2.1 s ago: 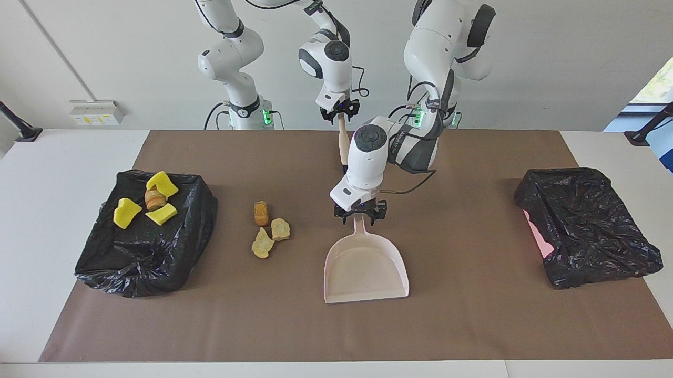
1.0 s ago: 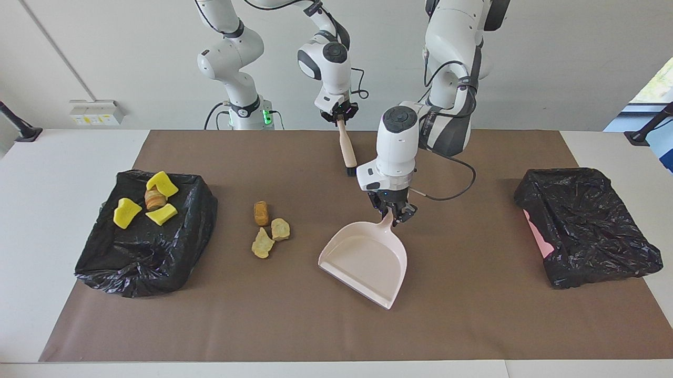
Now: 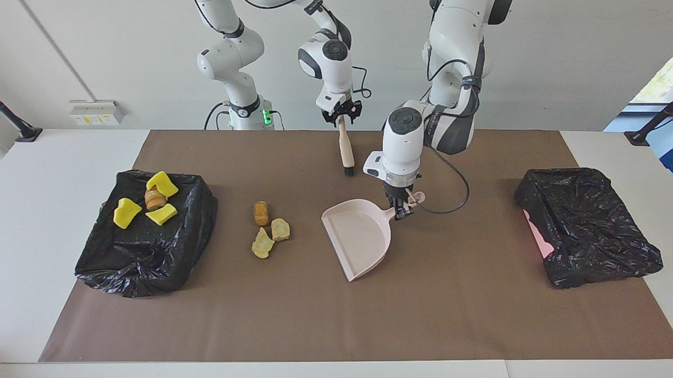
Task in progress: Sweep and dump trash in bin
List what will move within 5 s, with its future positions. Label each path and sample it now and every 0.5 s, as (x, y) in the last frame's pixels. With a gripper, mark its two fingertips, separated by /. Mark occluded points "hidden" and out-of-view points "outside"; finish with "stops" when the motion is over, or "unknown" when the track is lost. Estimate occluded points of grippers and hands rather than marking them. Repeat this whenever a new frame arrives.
pink dustpan: (361, 235) (359, 230) (347, 224) (341, 220) (338, 215) (338, 211) (348, 212) (376, 216) (437, 216) (535, 207) (607, 202)
wooden-handled brush: (345, 145) (344, 143) (299, 150) (258, 181) (244, 214) (301, 208) (317, 193) (302, 164) (320, 145) (330, 151) (335, 153)
brown bread roll: (261, 213) (261, 213) (261, 213) (261, 213) (268, 210) (303, 196) (319, 191) (349, 193) (404, 194) (494, 187) (562, 184)
small striped croissant: (280, 229) (280, 229) (280, 229) (280, 229) (286, 225) (323, 208) (348, 203) (379, 208) (436, 207) (527, 196) (599, 190)
ridged yellowish pastry: (262, 244) (262, 244) (262, 244) (262, 244) (271, 241) (320, 225) (354, 219) (381, 225) (445, 224) (547, 213) (625, 205)
robot's left gripper: (395, 212)/(399, 220) (394, 213)/(398, 221) (380, 207)/(384, 214) (373, 202)/(376, 210) (370, 196)/(373, 203) (371, 195)/(374, 203) (378, 198)/(381, 206) (405, 206)/(407, 214) (476, 198)/(482, 206) (569, 181)/(579, 188) (648, 167)/(661, 174)
robot's right gripper: (338, 125)/(350, 123) (336, 122)/(342, 121) (293, 125)/(301, 124) (231, 174)/(239, 174) (233, 193)/(240, 192) (293, 181)/(300, 179) (300, 169)/(308, 166) (283, 140)/(291, 138) (318, 120)/(325, 120) (330, 129)/(336, 129) (331, 134)/(342, 134)

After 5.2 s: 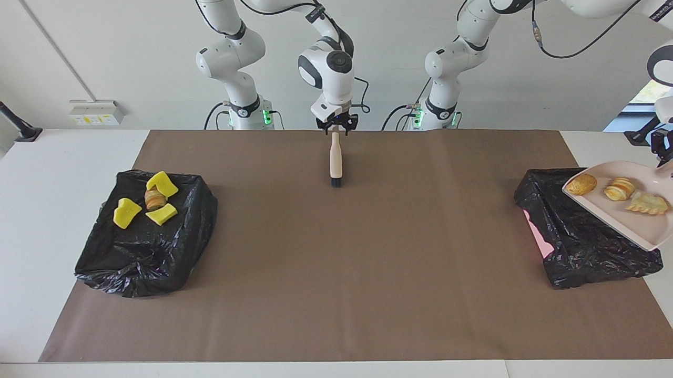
pink dustpan: (627, 201) (643, 196) (656, 190) (641, 184) (580, 210) (489, 235) (425, 245) (366, 257) (337, 262) stops
brown bread roll: (582, 184) (574, 189) (559, 193) (556, 194) hidden (556, 194) stops
small striped croissant: (619, 189) (614, 193) (601, 197) (598, 197) hidden (598, 197) stops
ridged yellowish pastry: (648, 204) (629, 214) (599, 225) (592, 228) hidden (592, 228) stops
robot's left gripper: (666, 166)/outside outside outside outside (617, 171)/(629, 178) (511, 191)/(523, 196) (418, 199)/(430, 201) (356, 217)/(366, 217) (336, 227)/(346, 227) (329, 226)/(348, 227) (349, 217)/(383, 219)
robot's right gripper: (329, 133)/(346, 134) (317, 145)/(344, 146) (285, 157)/(316, 158) (242, 147)/(276, 148) (203, 123)/(240, 125) (139, 109)/(177, 111) stops

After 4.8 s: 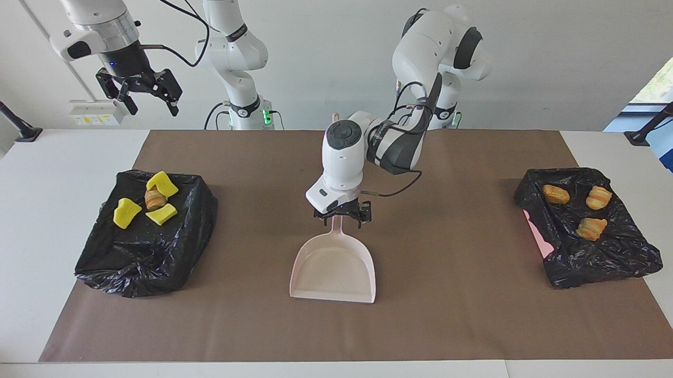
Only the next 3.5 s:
robot's left gripper: (329, 225)/(360, 226) (403, 193)/(441, 196) (480, 145)/(520, 149) (501, 126)/(541, 131) (507, 127)/(547, 131) (508, 128)/(548, 131) (512, 125)/(553, 128) (511, 123)/(552, 126)

